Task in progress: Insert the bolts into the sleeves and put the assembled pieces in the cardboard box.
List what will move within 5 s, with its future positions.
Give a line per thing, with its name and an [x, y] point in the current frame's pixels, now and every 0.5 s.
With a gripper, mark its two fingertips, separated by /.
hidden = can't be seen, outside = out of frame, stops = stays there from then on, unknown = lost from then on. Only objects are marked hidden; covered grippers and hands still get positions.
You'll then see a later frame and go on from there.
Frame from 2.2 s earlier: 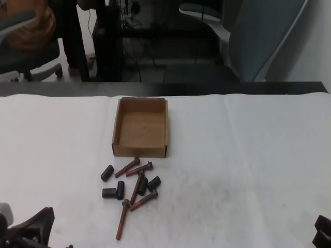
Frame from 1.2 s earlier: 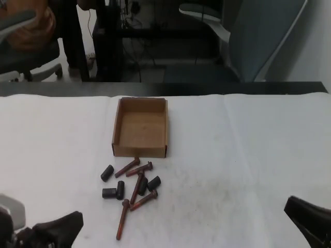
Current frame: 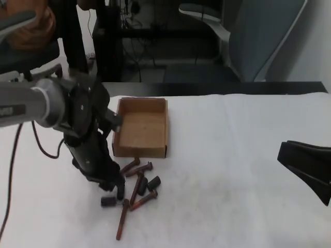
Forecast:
black cylindrical sleeve: hidden hidden hidden hidden hidden hidden hidden hidden hidden [79, 182] [126, 196]
black cylindrical sleeve: [154, 183] [154, 183] [154, 183] [154, 183] hidden hidden hidden hidden hidden [148, 171] hidden
rusty red bolt: [144, 200] [144, 200] [144, 200] [144, 200] [144, 199] [144, 198] [144, 198] [145, 200] [149, 184] [162, 107] hidden
left gripper: [108, 174]/[122, 182] [95, 151]/[107, 159] [83, 128]/[92, 135] [67, 113]/[75, 120] [41, 128]/[47, 138] [16, 143]/[19, 157] [0, 152]/[2, 167] [0, 152]/[3, 166] [15, 158]/[22, 166] [80, 176]/[89, 185] [124, 190]/[133, 199]
right gripper: [278, 158]/[287, 142] [234, 171]/[245, 157] [190, 183]/[202, 171] [153, 193]/[168, 184] [150, 189]/[165, 188] [147, 186]/[162, 191] [145, 184]/[160, 193] [147, 184]/[159, 193] [152, 169]/[159, 172] [156, 97]/[164, 92] [143, 122]/[155, 113]

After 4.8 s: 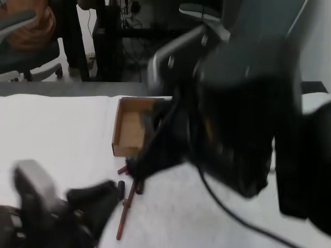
black cylindrical sleeve: [110, 189] [149, 208] hidden hidden hidden hidden hidden hidden hidden [135, 148] hidden
rusty red bolt: hidden [151, 151] hidden hidden [149, 172] [145, 179] [145, 179] [143, 185] [140, 168] [135, 145] hidden
left gripper: [109, 182]/[118, 192] [146, 202]/[156, 211] [145, 191]/[155, 202] [145, 193]/[156, 204] [144, 194]/[155, 205] [141, 193]/[150, 204] [137, 189]/[148, 199] [138, 178]/[149, 189] [134, 157]/[145, 165] [128, 117]/[137, 123] [126, 90]/[135, 94]
right gripper: [143, 117]/[155, 106] [143, 130]/[155, 122] [146, 148]/[157, 139] [146, 146]/[157, 138] [145, 148]/[156, 140] [143, 155]/[155, 147] [143, 154]/[155, 147] [140, 161]/[153, 153] [158, 120]/[176, 106] [203, 47]/[235, 24] [222, 54]/[273, 24]

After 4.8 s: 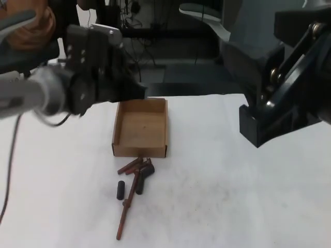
rusty red bolt: [123, 219] [123, 219] [123, 219] [123, 219] [123, 219] [123, 219] [123, 219] [123, 219] [123, 219] [121, 214] [121, 206]
left gripper: [127, 83]/[133, 88] [125, 99]/[137, 104] [120, 125]/[136, 131] [105, 176]/[123, 183] [111, 182]/[129, 186] [105, 178]/[119, 182] [74, 136]/[83, 141] [26, 133]/[32, 142] outside outside [1, 161]/[7, 169]
right gripper: [222, 45]/[276, 16] [222, 67]/[270, 36] [220, 85]/[265, 55] [216, 91]/[261, 64] [216, 97]/[262, 69] [207, 111]/[249, 88] [158, 183]/[186, 177] [124, 210]/[147, 211] [115, 208]/[137, 209] [117, 205]/[132, 205] [115, 197]/[127, 196]

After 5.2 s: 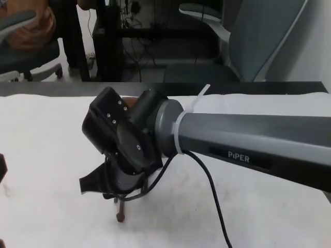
black cylindrical sleeve: hidden hidden hidden hidden hidden hidden [72, 164] [99, 166] [142, 170] [138, 158] [133, 151]
rusty red bolt: [116, 188] [117, 192] [117, 194] [117, 194] [118, 187] [126, 154] [134, 120] [138, 116] [141, 132] [141, 131] [138, 119]
left gripper: [1, 154]/[6, 164] [1, 154]/[6, 165] [1, 155]/[6, 165] [1, 155]/[6, 165] [6, 156]/[12, 165] [32, 156]/[41, 163] [58, 156]/[70, 162] [95, 159]/[106, 166] [138, 164]/[148, 173] [134, 148]/[145, 157] [129, 139]/[142, 149]
right gripper: [111, 189]/[126, 188] [116, 179]/[131, 178] [116, 177]/[131, 177] [115, 182]/[127, 182] [114, 178]/[125, 178] [120, 143]/[131, 139] [126, 107]/[138, 100] [129, 101]/[142, 91] [132, 114]/[144, 102] [132, 113]/[145, 102] [131, 100]/[143, 90]

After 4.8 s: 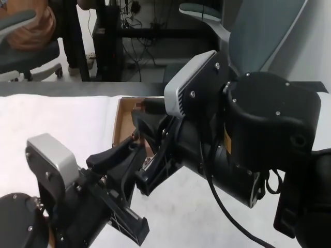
black cylindrical sleeve: [135, 150] [130, 151] [127, 151] [126, 151] [125, 149] [123, 146] [122, 144] hidden hidden hidden hidden
rusty red bolt: [141, 130] [135, 102] [127, 117] [123, 121] [122, 119] [124, 113] [125, 109] hidden hidden hidden hidden
left gripper: [131, 138]/[144, 148] [127, 141]/[138, 151] [123, 141]/[134, 151] [122, 141]/[133, 151] [120, 139]/[133, 148] [119, 136]/[132, 144] [118, 132]/[131, 140] [116, 128]/[129, 136] [114, 124]/[127, 132] [125, 121]/[136, 128] [140, 118]/[148, 124]
right gripper: [132, 112]/[144, 102] [129, 81]/[141, 72] [119, 96]/[133, 86] [115, 101]/[129, 90] [114, 99]/[128, 89] [115, 93]/[130, 83] [115, 89]/[132, 78] [109, 92]/[134, 75] [103, 95]/[137, 72] [143, 85]/[179, 58] [196, 71]/[232, 41]

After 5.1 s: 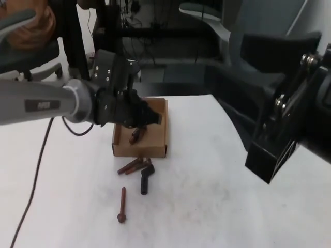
black cylindrical sleeve: [144, 185] [144, 185] [144, 185] [144, 185] hidden hidden hidden [9, 160] [8, 165] [7, 171] [7, 171]
left gripper: [143, 118]/[150, 123] [142, 115]/[155, 120] [131, 149]/[148, 154] [131, 182]/[148, 188] [107, 159]/[120, 166] [83, 136]/[92, 145] [43, 135]/[54, 144] [5, 157]/[22, 165] [4, 162]/[21, 169] [4, 167]/[20, 174] [4, 167]/[20, 174]
right gripper: [206, 68]/[243, 37] [202, 80]/[238, 49] [202, 80]/[238, 50] [201, 93]/[236, 65] [182, 120]/[208, 91] [163, 146]/[180, 116] [147, 166]/[156, 137] [138, 177]/[140, 152] [135, 189]/[126, 172] [131, 200]/[113, 192] [133, 220]/[116, 210]

